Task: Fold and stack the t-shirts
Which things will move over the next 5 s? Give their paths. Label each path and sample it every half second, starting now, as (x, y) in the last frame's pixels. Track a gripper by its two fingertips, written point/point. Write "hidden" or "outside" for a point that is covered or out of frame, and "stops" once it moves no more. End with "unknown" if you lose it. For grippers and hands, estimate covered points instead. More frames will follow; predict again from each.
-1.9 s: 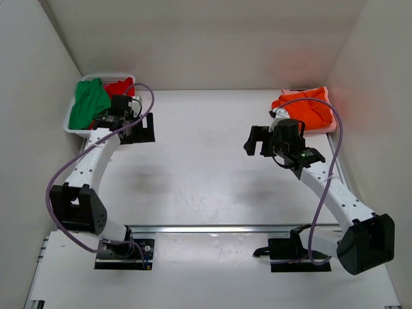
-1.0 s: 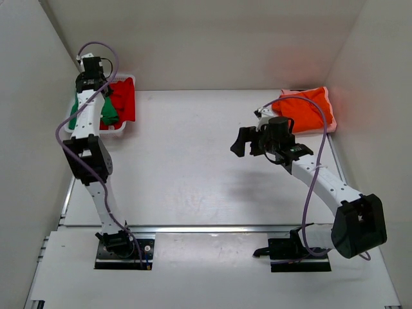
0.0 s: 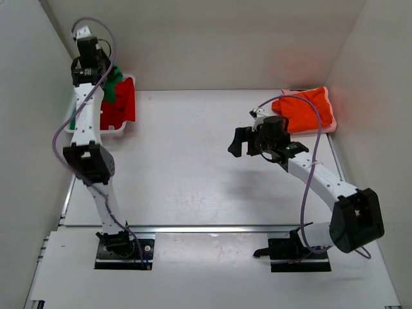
green t-shirt: (95, 94) (179, 156) (216, 184) (216, 185) (216, 185) (216, 185) (216, 185) (217, 185) (202, 119) (205, 136) (215, 184)
robot's left gripper: (110, 66)/(110, 66) (152, 82)/(152, 82) (159, 151)/(167, 145) (161, 190)/(171, 187) (155, 183)/(166, 179) (153, 176)/(164, 172) (160, 174)/(164, 173) (162, 175)/(162, 175) (146, 86)/(146, 86) (149, 111)/(149, 111) (160, 194)/(162, 193)
robot's right gripper: (229, 148)/(248, 145) (258, 145)/(280, 145) (242, 164)/(263, 163) (253, 165)/(275, 169) (253, 166)/(275, 170) (254, 168)/(276, 172) (258, 174)/(281, 178) (260, 187)/(261, 187) (269, 135)/(270, 135) (277, 126)/(279, 125) (267, 169)/(268, 169)

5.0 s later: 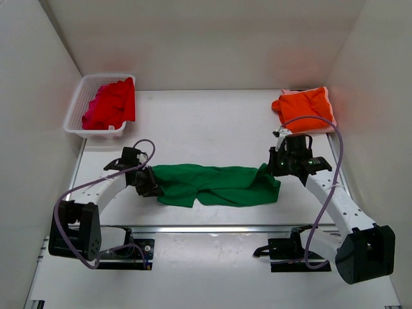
green t-shirt: (216, 185) (213, 184) (201, 147) (197, 122) (208, 147) (210, 84) (205, 128) (207, 171) (206, 173) (203, 135) (205, 134)
robot's left gripper: (160, 194)/(162, 193) (163, 176)/(163, 176) (140, 79)/(140, 79) (119, 60)/(119, 60) (146, 77)/(146, 77) (115, 30)/(115, 30) (157, 148)/(157, 148) (160, 202)/(160, 202) (156, 175)/(156, 175) (131, 81)/(131, 81) (121, 83)/(121, 83)
robot's right gripper: (267, 169)/(268, 169) (266, 168)/(268, 168) (283, 115)/(285, 115) (307, 91)/(310, 91) (271, 94)/(272, 94) (296, 51)/(298, 51) (267, 147)/(269, 147) (266, 203)/(268, 203) (264, 196)/(266, 196) (273, 117)/(275, 116) (290, 115)/(292, 114)

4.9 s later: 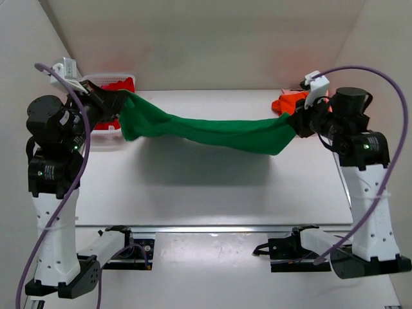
green t-shirt: (206, 129) (201, 155) (196, 104) (204, 117) (209, 162) (206, 169) (202, 123) (193, 108) (206, 145) (201, 126) (200, 99)
robot's left gripper: (125, 89)/(125, 89) (127, 81)/(127, 81) (115, 45)/(115, 45) (137, 125)/(137, 125) (155, 176)/(155, 176) (154, 172)/(154, 172) (126, 53)/(126, 53) (120, 89)/(120, 89) (123, 96)/(123, 96) (133, 80)/(133, 80) (119, 52)/(119, 52)
robot's right gripper: (287, 119)/(289, 118) (277, 99)/(279, 98) (278, 70)/(280, 69) (274, 134)/(275, 133) (269, 188)/(270, 187) (266, 200)/(268, 200) (273, 86)/(274, 86) (277, 89)/(278, 89) (284, 100)/(286, 99) (264, 81)/(265, 80) (286, 49)/(288, 48)

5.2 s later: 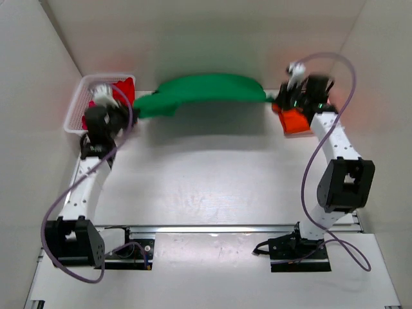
green t-shirt: (203, 92) (203, 147) (200, 157) (201, 159) (200, 156) (199, 152) (199, 151) (199, 150) (199, 150) (199, 150) (202, 154)
robot's left gripper: (138, 108)/(138, 108) (153, 164)/(153, 164) (148, 178)/(148, 178) (146, 180)/(146, 180) (144, 164)/(144, 164) (141, 151)/(141, 151) (142, 150)/(142, 150) (143, 136)/(149, 133) (142, 143)/(149, 140) (148, 173)/(152, 171) (151, 181)/(153, 181)
robot's right gripper: (272, 101)/(274, 101) (261, 169)/(262, 169) (261, 189)/(262, 189) (261, 195)/(262, 194) (260, 186)/(262, 186) (262, 180)/(263, 180) (261, 176)/(262, 176) (260, 172)/(263, 171) (262, 156)/(273, 154) (244, 179)/(252, 179) (250, 186)/(257, 186)

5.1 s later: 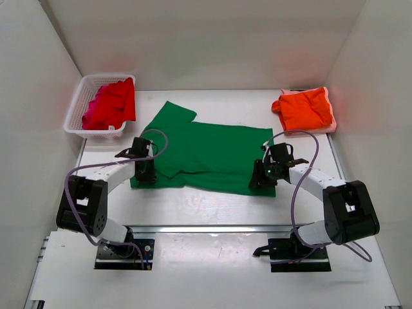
green t-shirt: (202, 154) (206, 167) (206, 167) (206, 167) (206, 167) (206, 167) (206, 167) (206, 167) (209, 171) (209, 177) (209, 180)
robot's left gripper: (152, 182)/(154, 182) (156, 204)/(156, 204) (152, 157)/(154, 156) (152, 122)/(159, 120) (159, 113)/(169, 111) (159, 117)/(168, 115) (166, 121)/(166, 121) (160, 122)/(160, 122) (159, 142)/(159, 142) (151, 165)/(151, 165) (147, 170)/(147, 170)
robot's right gripper: (250, 186)/(257, 187) (259, 193)/(267, 194) (271, 158)/(280, 158) (263, 142)/(279, 146) (262, 132)/(277, 136) (261, 133)/(277, 137) (264, 133)/(273, 136) (267, 135)/(269, 135) (269, 141)/(271, 141) (274, 157)/(276, 157) (276, 163)/(277, 163)

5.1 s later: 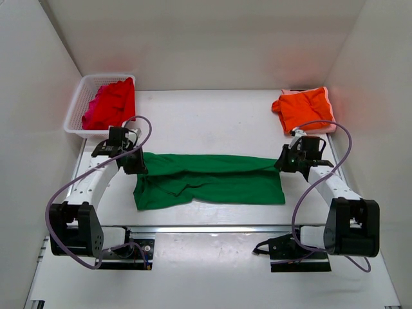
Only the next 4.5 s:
green t-shirt: (209, 180) (209, 180) (209, 178) (210, 170) (206, 161) (200, 161) (202, 162) (202, 162) (202, 162) (203, 166)
robot's left gripper: (147, 171)/(147, 171) (144, 180)/(149, 179) (165, 174)/(171, 173) (180, 149)/(184, 148) (193, 122)/(196, 121) (197, 117)/(202, 115) (190, 149)/(197, 149) (172, 209)/(179, 207) (183, 219)/(190, 217) (183, 221)/(183, 221)
robot's right gripper: (276, 165)/(277, 165) (271, 174)/(283, 176) (260, 159)/(272, 158) (247, 185)/(257, 185) (215, 204)/(225, 203) (204, 215)/(213, 211) (216, 205)/(227, 201) (228, 214)/(239, 213) (223, 213)/(233, 213) (226, 225)/(228, 225)

